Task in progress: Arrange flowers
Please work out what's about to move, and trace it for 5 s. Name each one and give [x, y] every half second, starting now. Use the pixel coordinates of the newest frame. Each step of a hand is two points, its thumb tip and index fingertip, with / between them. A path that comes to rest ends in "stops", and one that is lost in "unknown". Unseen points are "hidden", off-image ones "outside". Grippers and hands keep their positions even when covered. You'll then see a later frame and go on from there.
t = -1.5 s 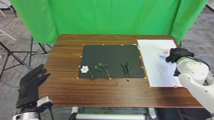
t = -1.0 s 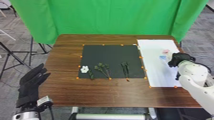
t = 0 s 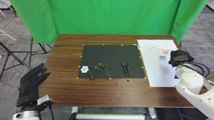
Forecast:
pale blue flower: hidden hidden hidden [101, 59] [93, 62] hidden hidden hidden hidden hidden [90, 64]
left robot hand: [50, 73]/[43, 64] [50, 72]/[43, 63] [50, 72]/[43, 62] [51, 71]/[44, 61] [53, 69]/[46, 59] [55, 66]/[48, 57] [57, 64]/[50, 55] [58, 64]/[51, 54] [58, 64]/[51, 54] [53, 68]/[46, 58] [50, 72]/[43, 62]
right robot hand: [169, 63]/[172, 59] [144, 62]/[145, 58] [119, 61]/[119, 57] [100, 62]/[99, 57] [92, 65]/[90, 60] [91, 65]/[89, 60] [90, 65]/[88, 60] [88, 65]/[87, 58] [89, 66]/[89, 57] [98, 54]/[101, 45] [113, 46]/[118, 37]

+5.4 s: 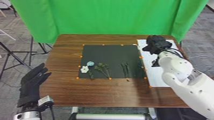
left robot hand: [51, 73]/[44, 64] [52, 74]/[45, 64] [53, 73]/[46, 63] [53, 73]/[46, 63] [54, 73]/[47, 63] [54, 73]/[47, 63] [54, 72]/[47, 63] [53, 72]/[46, 63] [52, 72]/[46, 62] [53, 71]/[46, 62] [54, 70]/[48, 60]
right robot hand: [143, 49]/[148, 42] [165, 54]/[170, 48] [173, 60]/[179, 54] [178, 62]/[183, 57] [177, 64]/[181, 60] [176, 64]/[179, 60] [175, 64]/[177, 60] [156, 61]/[157, 56] [133, 56]/[133, 51] [112, 58]/[111, 53] [99, 63]/[98, 58]

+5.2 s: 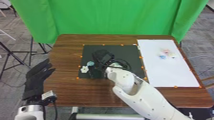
left robot hand: [55, 69]/[48, 59] [56, 69]/[49, 59] [56, 69]/[49, 59] [56, 69]/[50, 59] [55, 70]/[49, 60] [54, 72]/[47, 62] [53, 73]/[46, 63] [55, 73]/[48, 63] stops
right robot hand: [96, 64]/[94, 60] [98, 67]/[96, 62] [98, 67]/[96, 61] [97, 68]/[98, 60] [100, 62]/[101, 53] [104, 54]/[106, 45] [132, 47]/[135, 39] [154, 50]/[158, 45] [159, 54]/[163, 49] [159, 58]/[163, 53] [158, 59]/[162, 55]

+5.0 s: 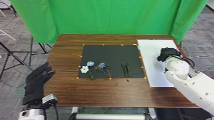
sky blue flower: hidden hidden [137, 51] [126, 55] [108, 61] [107, 63] [108, 62] hidden [108, 65] stops
right robot hand: [158, 59]/[162, 55] [158, 58]/[160, 54] [145, 55]/[145, 51] [125, 57]/[125, 52] [107, 64]/[106, 59] [107, 65]/[106, 60] [106, 65]/[105, 59] [104, 64]/[104, 56] [118, 58]/[119, 50] [149, 50]/[153, 44] [166, 50]/[171, 44]

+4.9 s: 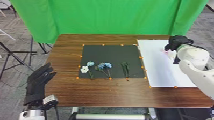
large white rose: [175, 57] [175, 57] [175, 57] [175, 58] [171, 56] [145, 54] [126, 58] [124, 58] [125, 57] [124, 59] [124, 60]
right robot hand: [165, 49]/[170, 43] [172, 54]/[177, 49] [173, 58]/[177, 53] [172, 59]/[175, 54] [168, 56]/[170, 51] [145, 54]/[145, 49] [127, 57]/[126, 52] [125, 57]/[124, 52] [125, 56]/[125, 51] [125, 56]/[125, 51] [129, 53]/[131, 46]

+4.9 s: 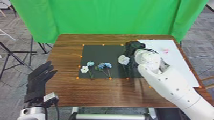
pink flower: [166, 52] [166, 52] [166, 52] hidden hidden hidden hidden [168, 56] hidden [168, 56] hidden
right robot hand: [125, 54]/[126, 47] [146, 49]/[149, 43] [160, 47]/[164, 41] [161, 53]/[165, 47] [161, 56]/[164, 50] [162, 56]/[165, 52] [164, 56]/[165, 52] [162, 53]/[165, 49] [156, 52]/[159, 46] [167, 55]/[170, 50] [167, 58]/[170, 54]

